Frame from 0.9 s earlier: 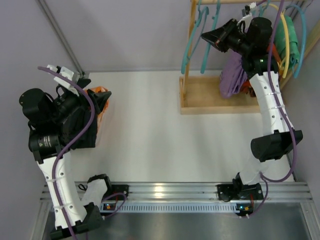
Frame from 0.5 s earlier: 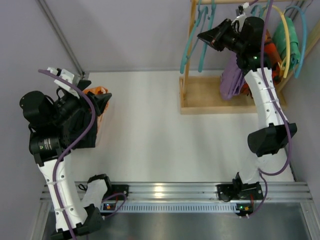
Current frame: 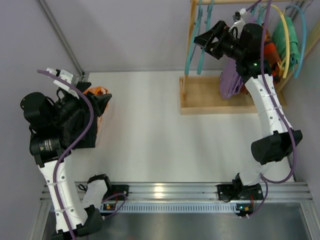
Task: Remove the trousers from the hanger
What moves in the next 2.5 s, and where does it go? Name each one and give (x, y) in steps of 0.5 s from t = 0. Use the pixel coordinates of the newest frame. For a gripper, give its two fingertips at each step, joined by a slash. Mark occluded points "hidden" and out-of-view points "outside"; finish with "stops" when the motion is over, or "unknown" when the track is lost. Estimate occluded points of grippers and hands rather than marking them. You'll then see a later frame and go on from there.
robot's left gripper: (91, 82)/(110, 93) (95, 78)/(111, 83) (146, 84)/(160, 94) (147, 95)/(161, 105) (143, 92)/(158, 100) (140, 88)/(156, 96)
robot's right gripper: (193, 39)/(201, 46) (210, 52)/(222, 56) (219, 93)/(235, 90) (216, 117)/(232, 114) (233, 75)/(252, 74) (225, 77)/(242, 77)

